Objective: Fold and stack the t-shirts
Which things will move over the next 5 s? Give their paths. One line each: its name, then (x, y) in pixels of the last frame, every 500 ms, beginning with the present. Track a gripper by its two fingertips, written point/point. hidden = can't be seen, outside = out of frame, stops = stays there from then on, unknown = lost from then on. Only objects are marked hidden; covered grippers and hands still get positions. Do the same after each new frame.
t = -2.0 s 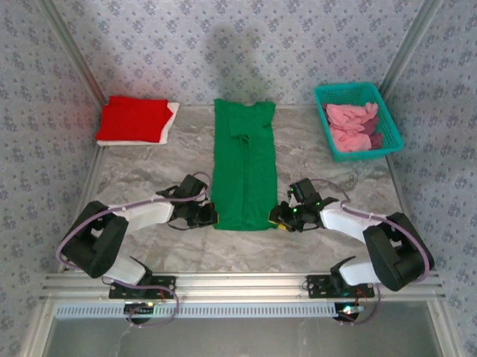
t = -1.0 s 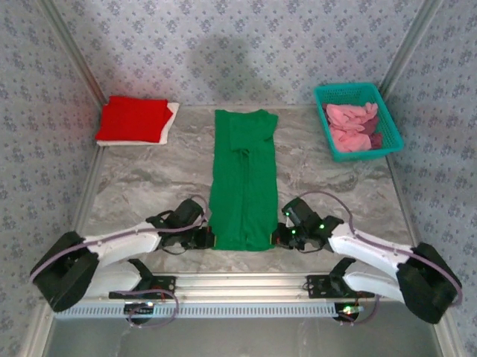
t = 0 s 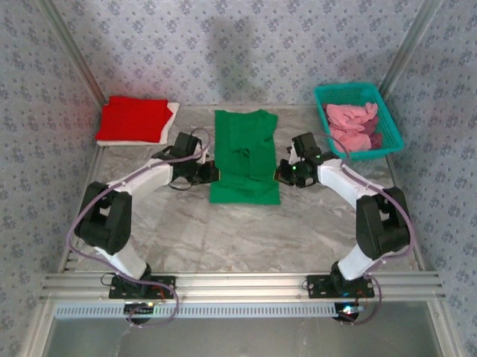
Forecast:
robot's left gripper: (218, 178)/(218, 178) (218, 167)/(218, 167) (219, 162)/(220, 162) (220, 159)/(220, 159) (209, 135)/(219, 133) (225, 168)/(228, 168) (225, 177)/(226, 177) (219, 193)/(222, 193) (223, 202)/(223, 202) (218, 208)/(218, 208) (205, 204)/(211, 203)
robot's right gripper: (276, 179)/(276, 179) (275, 165)/(276, 165) (276, 161)/(276, 161) (274, 155)/(274, 155) (277, 132)/(285, 137) (265, 163)/(266, 163) (264, 180)/(264, 181) (265, 195)/(266, 195) (259, 198)/(260, 199) (262, 202)/(262, 202) (270, 199)/(277, 203)

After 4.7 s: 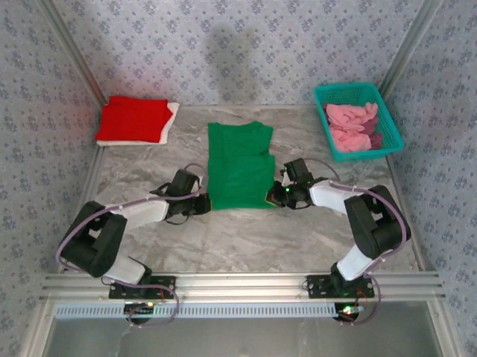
green t-shirt: (241, 166) (241, 166) (241, 166) (241, 166) (241, 166) (241, 166) (241, 166) (241, 165) (241, 166) (243, 175) (245, 189)
robot's left gripper: (209, 206)/(210, 206) (204, 207)/(212, 206) (206, 208)/(214, 207) (207, 208)/(215, 207) (208, 208)/(216, 206) (208, 207)/(215, 205) (210, 206)/(217, 204) (218, 199)/(220, 198) (216, 202)/(216, 202) (211, 207)/(211, 207) (211, 232)/(211, 232)
robot's right gripper: (267, 200)/(267, 200) (272, 200)/(280, 204) (271, 203)/(278, 207) (264, 200)/(271, 204) (266, 200)/(272, 204) (266, 200)/(272, 203) (267, 199)/(273, 203) (267, 198)/(273, 202) (269, 200)/(271, 201) (271, 202)/(271, 202) (276, 229)/(276, 230)

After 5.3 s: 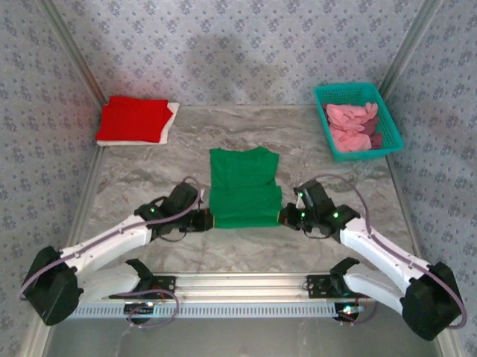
green t-shirt: (244, 189) (245, 177) (246, 171) (246, 169) (245, 166) (244, 165) (244, 166) (243, 165) stops
robot's left gripper: (212, 222)/(212, 222) (212, 174)/(212, 174) (212, 160)/(213, 160) (208, 131)/(215, 130) (226, 161)/(229, 161) (218, 148)/(220, 147) (228, 137)/(230, 137) (213, 132)/(221, 130) (204, 156)/(218, 151) (213, 162)/(226, 157) (222, 163)/(225, 162)
robot's right gripper: (280, 219)/(280, 219) (278, 171)/(279, 171) (277, 156)/(278, 157) (273, 124)/(279, 129) (265, 159)/(265, 160) (263, 160)/(264, 160) (261, 145)/(261, 146) (258, 141)/(262, 144) (264, 165)/(265, 166) stops

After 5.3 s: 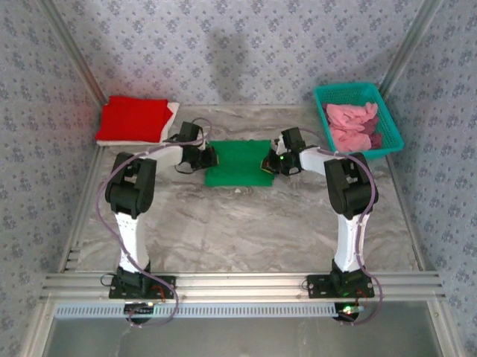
green t-shirt: (239, 163) (219, 160) (220, 159) (213, 152) (191, 130) (168, 110) (154, 111) (146, 118) stops
robot's left gripper: (215, 163)/(215, 163) (196, 160)/(196, 160) (197, 158)/(197, 158) (199, 150)/(199, 150) (178, 118)/(179, 118) (156, 89)/(156, 89) (129, 106)/(129, 106) (102, 107)/(125, 111) (91, 116)/(117, 113) (134, 169)/(161, 167) (134, 176)/(160, 174)
robot's right gripper: (263, 167)/(263, 168) (259, 155)/(263, 156) (250, 160)/(253, 162) (253, 161)/(255, 162) (256, 158)/(262, 161) (244, 151)/(261, 153) (246, 152)/(263, 154) (246, 152)/(264, 154) (259, 139)/(283, 137) (308, 160)/(336, 161) (329, 173)/(356, 180)

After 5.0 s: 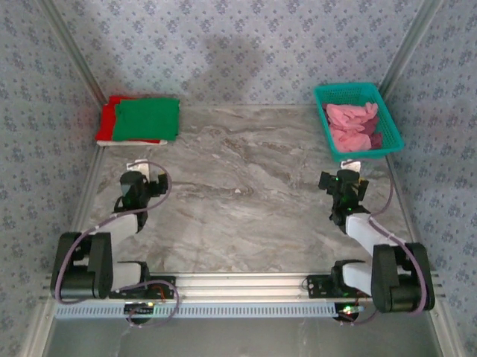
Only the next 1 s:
robot's right gripper: (329, 173)/(356, 180) (324, 169)/(350, 173) (319, 168)/(344, 169)

